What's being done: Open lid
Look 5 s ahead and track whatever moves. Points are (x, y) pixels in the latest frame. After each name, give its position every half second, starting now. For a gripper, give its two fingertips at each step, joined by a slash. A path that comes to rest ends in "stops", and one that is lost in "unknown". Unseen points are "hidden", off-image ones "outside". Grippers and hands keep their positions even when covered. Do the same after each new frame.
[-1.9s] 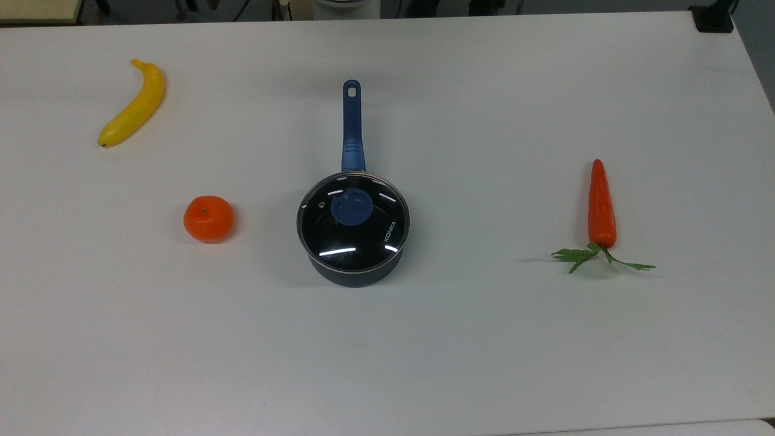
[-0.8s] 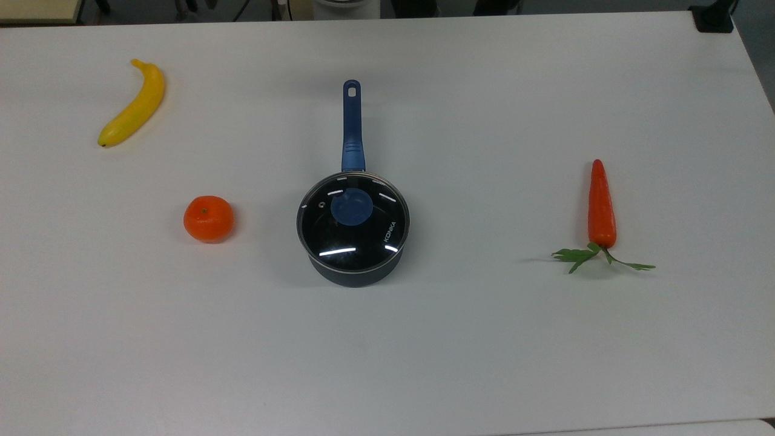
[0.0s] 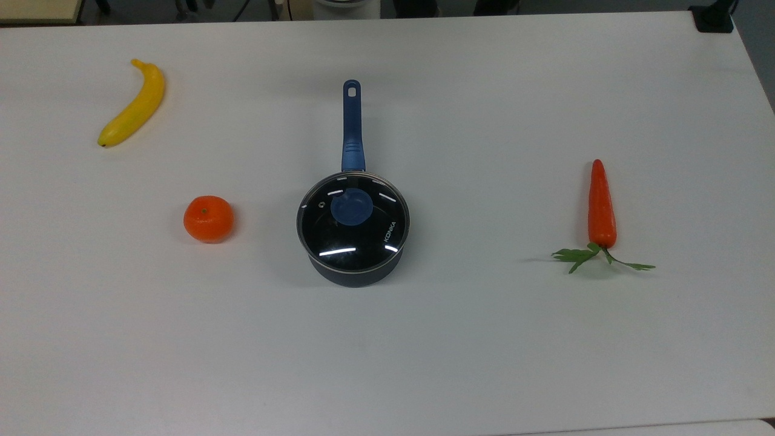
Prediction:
glass lid with blue knob: (352, 222) (352, 222) (352, 222) (352, 222) (352, 222) (352, 222) (352, 222) (349, 219) (345, 214) (321, 181) (262, 165)
gripper: (214, 4)/(275, 14) (212, 4)/(273, 15) (229, 43)/(283, 67) (297, 122)/(329, 163) (335, 171)/(368, 214) (337, 180)/(369, 223) (336, 186)/(365, 223) (339, 193)/(362, 224) (338, 195)/(358, 222) (314, 160)/(339, 186) (246, 145)/(276, 166)

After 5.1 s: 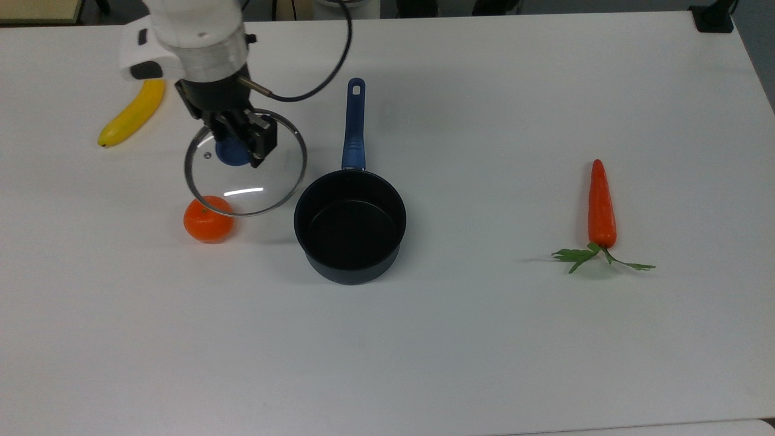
glass lid with blue knob: (246, 162) (211, 155) (229, 137) (246, 137) (251, 149) (255, 156) (256, 160) stops
gripper: (228, 143)/(259, 162) (190, 140)/(223, 153) (207, 116)/(238, 125) (230, 128)/(260, 136) (234, 134)/(264, 142) (238, 144)/(268, 152) (239, 146)/(269, 154) (238, 147)/(271, 156) (230, 143)/(276, 155) (218, 111)/(269, 123) (244, 69)/(305, 76)

